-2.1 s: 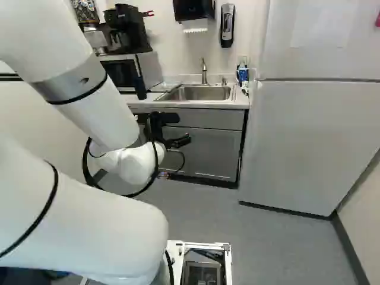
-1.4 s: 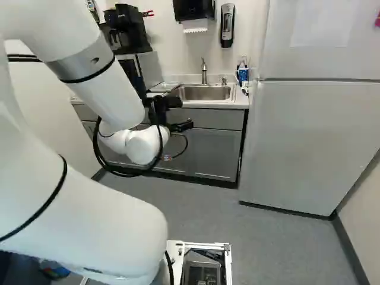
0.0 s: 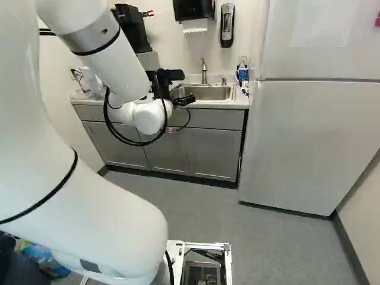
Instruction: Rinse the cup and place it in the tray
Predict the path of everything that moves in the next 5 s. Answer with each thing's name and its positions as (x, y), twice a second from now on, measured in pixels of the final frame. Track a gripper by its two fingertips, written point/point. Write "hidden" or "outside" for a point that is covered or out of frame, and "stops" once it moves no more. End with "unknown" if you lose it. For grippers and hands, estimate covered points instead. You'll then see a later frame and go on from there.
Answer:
black robot gripper: (160, 96)/(194, 97) (160, 92)/(194, 93) (160, 90)/(194, 91) (160, 88)/(194, 89) (160, 85)/(194, 86) (159, 78)/(194, 78) (159, 70)/(194, 70) (159, 62)/(194, 62) (159, 56)/(193, 56) stops

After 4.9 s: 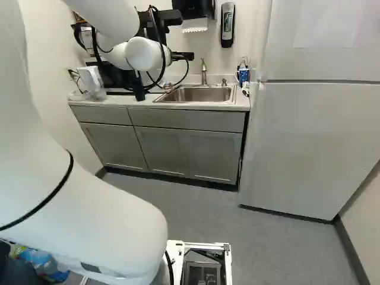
dark blue tumbler: (136, 83) (129, 84) (130, 85) (130, 86) (135, 86) (138, 87) (134, 89) (127, 90) stops
metal faucet handle: (203, 62) (199, 63) (205, 63) (210, 63) (221, 64) (230, 64) stops
black robot gripper: (159, 56)/(193, 56) (159, 56)/(193, 56) (159, 56)/(193, 56) (159, 56)/(193, 56) (159, 56)/(193, 56) (159, 56)/(193, 56) (159, 56)/(193, 56) (159, 56)/(193, 56) (160, 56)/(194, 56) (163, 56)/(196, 56) (169, 57)/(200, 58)

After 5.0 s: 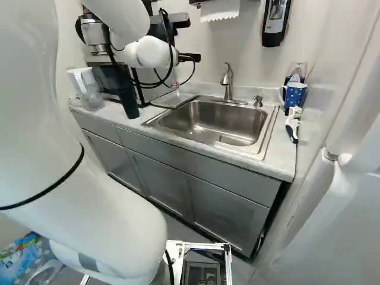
black robot gripper: (169, 57)/(200, 58) (178, 58)/(208, 60) (188, 60)/(216, 62) (196, 62)/(222, 65) (204, 62)/(228, 66) (207, 61)/(231, 65) (208, 60)/(232, 63) (208, 57)/(232, 61) (207, 56)/(231, 59) (203, 56)/(228, 60) (195, 59)/(221, 62)

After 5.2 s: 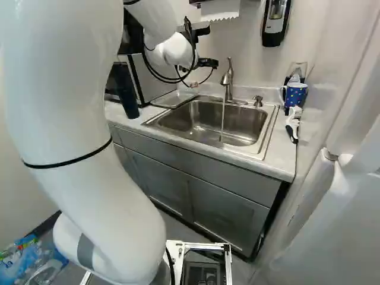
black robot gripper: (191, 61)/(218, 64) (186, 73)/(215, 76) (181, 85)/(212, 89) (177, 95)/(210, 99) (177, 99)/(211, 104) (181, 101)/(215, 106) (185, 102)/(219, 107) (189, 103)/(224, 108) (180, 103)/(216, 108) (170, 104)/(205, 107) (160, 105)/(195, 106)

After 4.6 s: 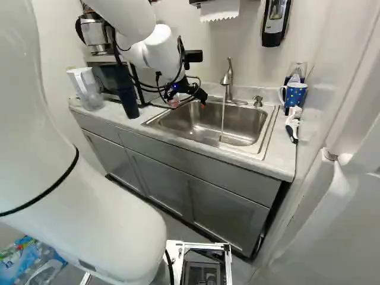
black robot gripper: (167, 104)/(203, 107) (158, 105)/(193, 106) (148, 106)/(183, 106) (139, 107)/(173, 106) (130, 108)/(163, 105) (122, 109)/(155, 105) (119, 109)/(150, 105) (116, 109)/(146, 105) (117, 108)/(147, 104) (117, 106)/(147, 102) (116, 104)/(146, 100)

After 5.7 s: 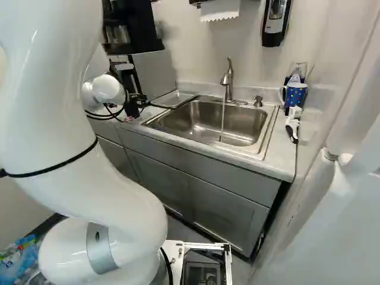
dark blue tumbler: (126, 91) (126, 91) (126, 91) (126, 92) (126, 91) (131, 85) (139, 78) (148, 75) (157, 74) (166, 74) (173, 74)
black robot gripper: (115, 100)/(145, 98) (115, 99)/(144, 98) (115, 98)/(141, 98) (118, 98)/(137, 99) (118, 97)/(138, 97) (122, 91)/(141, 91) (130, 84)/(150, 84) (139, 81)/(159, 81) (148, 80)/(168, 80) (157, 80)/(177, 80) (164, 80)/(184, 80)

